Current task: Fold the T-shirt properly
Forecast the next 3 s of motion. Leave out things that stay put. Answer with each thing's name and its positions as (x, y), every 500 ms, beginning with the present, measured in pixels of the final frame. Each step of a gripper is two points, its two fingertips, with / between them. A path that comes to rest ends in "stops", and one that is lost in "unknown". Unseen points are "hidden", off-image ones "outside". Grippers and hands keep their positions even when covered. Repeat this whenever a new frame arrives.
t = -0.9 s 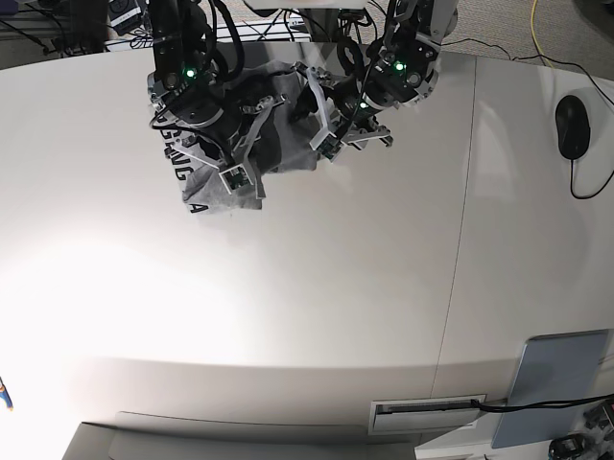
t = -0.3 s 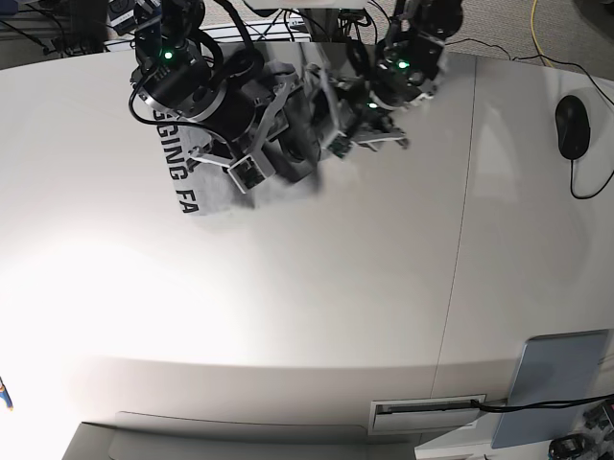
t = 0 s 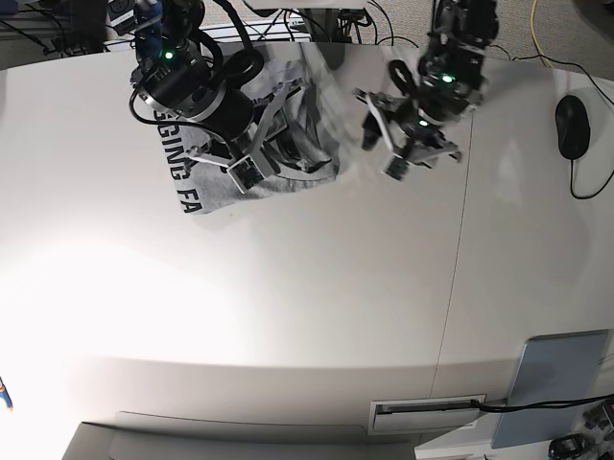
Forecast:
grey T-shirt with black lettering: (245, 134) (245, 134) (245, 134) (251, 141) (286, 170) (289, 171) (293, 173)
robot's left gripper: (394, 166)/(369, 152) (291, 120)/(290, 119) (263, 78)/(262, 77) (306, 130)/(305, 129) (353, 208)/(352, 208) (394, 189)/(393, 188) (428, 39)/(426, 39)
robot's right gripper: (294, 148)/(277, 159) (198, 193)/(194, 194) (192, 222)/(191, 222) (192, 183)/(192, 184) (222, 143)/(222, 144) (147, 116)/(146, 116) outside

